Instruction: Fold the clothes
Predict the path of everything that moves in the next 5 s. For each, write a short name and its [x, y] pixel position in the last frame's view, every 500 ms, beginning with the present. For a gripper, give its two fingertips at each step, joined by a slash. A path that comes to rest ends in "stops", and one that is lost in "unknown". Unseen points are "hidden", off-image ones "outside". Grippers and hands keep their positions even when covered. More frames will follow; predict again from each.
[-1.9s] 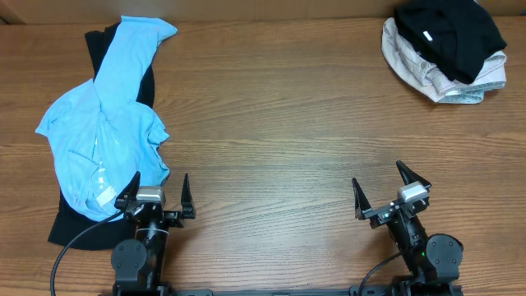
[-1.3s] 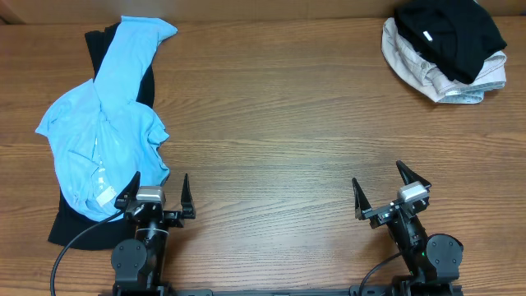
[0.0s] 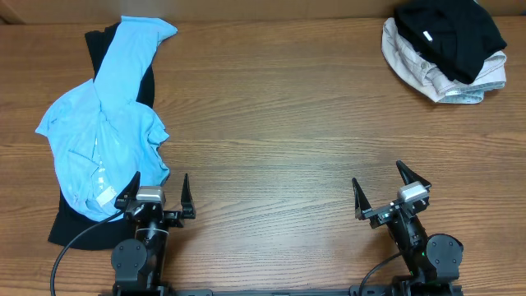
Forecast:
light blue t-shirt: [106, 127] [106, 127] [106, 127] [106, 127] [106, 127] [106, 127] [106, 127] [106, 127] [106, 127] [112, 116] [121, 97]
robot's left gripper: [141, 174]/[185, 175] [141, 174]/[185, 175] [137, 174]/[182, 174] [151, 171]/[195, 177] [142, 165]/[188, 171] [133, 140]/[182, 141] [147, 122]/[191, 119] [146, 140]/[180, 135] [149, 142]/[175, 139] [159, 142]/[159, 142] [192, 83]/[192, 83]
robot's right gripper: [354, 179]/[396, 163] [354, 179]/[396, 163] [354, 179]/[396, 162] [351, 181]/[390, 164] [356, 182]/[398, 159] [362, 147]/[405, 127] [346, 113]/[381, 105] [341, 117]/[365, 112] [344, 116]/[362, 113] [347, 115]/[360, 112] [350, 112]/[362, 110]

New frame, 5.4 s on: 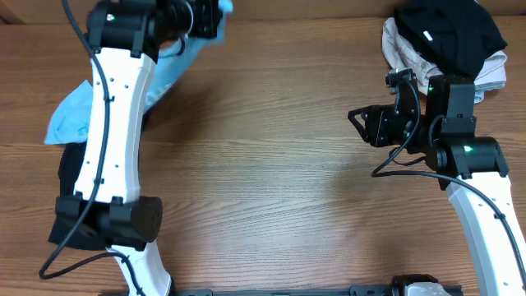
light blue t-shirt: [128, 82] [184, 58] [281, 88] [248, 85] [238, 76] [243, 76] [249, 78] [244, 85] [225, 119] [248, 148] [261, 143]
robot's left gripper: [220, 7]/[221, 7] outside outside outside outside outside outside outside outside outside outside
robot's right gripper: [350, 116]/[361, 114] [349, 116]/[361, 115] [322, 133]/[337, 129] [301, 137]/[326, 129] [255, 135]/[282, 122] [255, 115]/[270, 113] [293, 123]/[294, 123] [379, 95]/[379, 95] [425, 118]/[425, 118] [383, 85]/[383, 85] [331, 61]/[334, 61]

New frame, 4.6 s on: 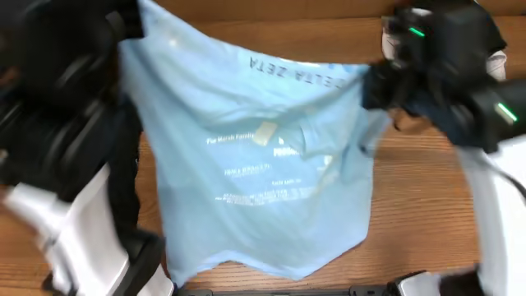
light blue t-shirt: [255, 154] [263, 140] [265, 148] [265, 148] [265, 148] [266, 148] [292, 152] [328, 161] [347, 168] stops
robot's left gripper: outside outside [151, 24]/[195, 28] [135, 29]/[190, 31] [141, 30]/[194, 32] [154, 35]/[202, 38] [160, 41]/[206, 44] [166, 48]/[210, 53] [190, 79]/[225, 87] [190, 79]/[219, 80] [192, 84]/[213, 82]
robot's right gripper: [365, 77]/[365, 77] [322, 57]/[339, 58] [316, 80]/[355, 82] [327, 95]/[368, 98] [290, 169]/[323, 166] [313, 189]/[344, 194] [366, 166]/[390, 185] [451, 162]/[463, 191] [428, 128]/[450, 154] [370, 129]/[396, 143] [359, 131]/[385, 143]

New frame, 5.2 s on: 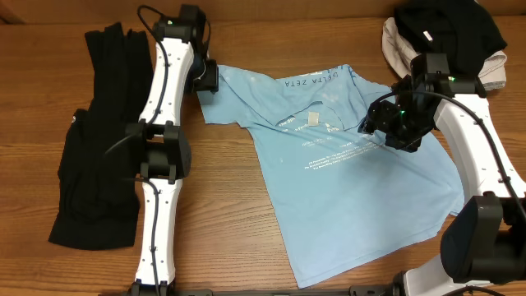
light blue t-shirt: [347, 168] [347, 168] [347, 168] [322, 166] [266, 155] [265, 155] [273, 153] [293, 142] [302, 139] stops
robot's left gripper: [195, 92]/[215, 91] [198, 97]/[214, 95] [205, 96]/[205, 96] [171, 95]/[171, 95] [121, 68]/[121, 68] [154, 64]/[154, 64] [160, 64]/[160, 64] [179, 59]/[179, 59] [186, 57]/[186, 57] [175, 56]/[176, 56] [175, 56]/[175, 56]
robot's right gripper: [360, 131]/[386, 142] [360, 129]/[386, 141] [359, 134]/[385, 145] [325, 164]/[352, 168] [297, 219]/[324, 218] [311, 205]/[334, 209] [328, 187]/[347, 198] [371, 135]/[389, 147] [351, 140]/[375, 150] [309, 219]/[334, 222] [317, 239]/[337, 243]

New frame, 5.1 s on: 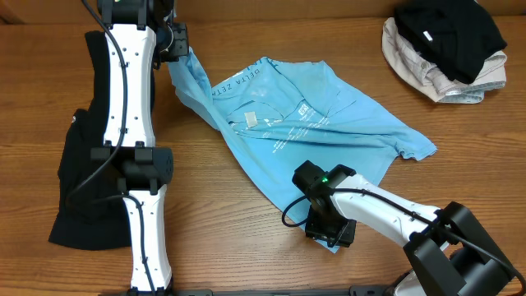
light blue t-shirt: [302, 139] [302, 141] [302, 142] [300, 142] [300, 141] [298, 132] [286, 136] [270, 155] [254, 173] [251, 147] [236, 76]
robot's left gripper: [175, 56]/[175, 56] [175, 57]/[175, 57] [175, 58]/[175, 58] [175, 58]/[175, 58] [175, 59]/[175, 59] [174, 62]/[174, 62] [124, 30]/[125, 30] [80, 37]/[81, 37] outside outside outside
robot's right gripper: [317, 239]/[336, 243] [318, 248]/[326, 251] [322, 259]/[344, 266] [314, 256]/[335, 262] [320, 259]/[320, 259] [318, 227]/[319, 227] [376, 126]/[376, 126] [425, 94]/[425, 94] outside [524, 44]/[524, 44] outside

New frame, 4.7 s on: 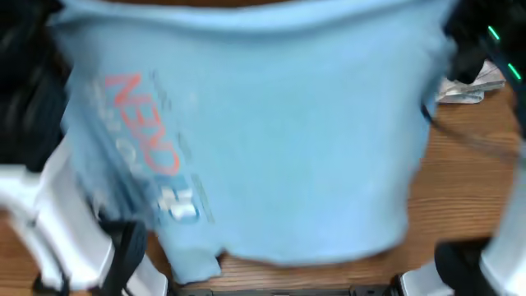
light blue t-shirt: [251, 132] [227, 39] [237, 37] [256, 58] [266, 81] [273, 129] [276, 148] [276, 146] stops
robot's left gripper: outside outside outside [125, 38]/[125, 38] [139, 107]/[139, 107] [137, 185]/[137, 185] [135, 167]/[135, 167] [165, 139]/[166, 139] [180, 125]/[180, 125] [177, 108]/[177, 108] [175, 109]/[175, 109]
robot's right gripper: outside outside outside [416, 48]/[416, 48] [420, 113]/[420, 113] [426, 190]/[426, 190] [420, 180]/[420, 180] [395, 181]/[396, 181] [388, 161]/[388, 161] [390, 159]/[390, 159] [404, 153]/[404, 153]

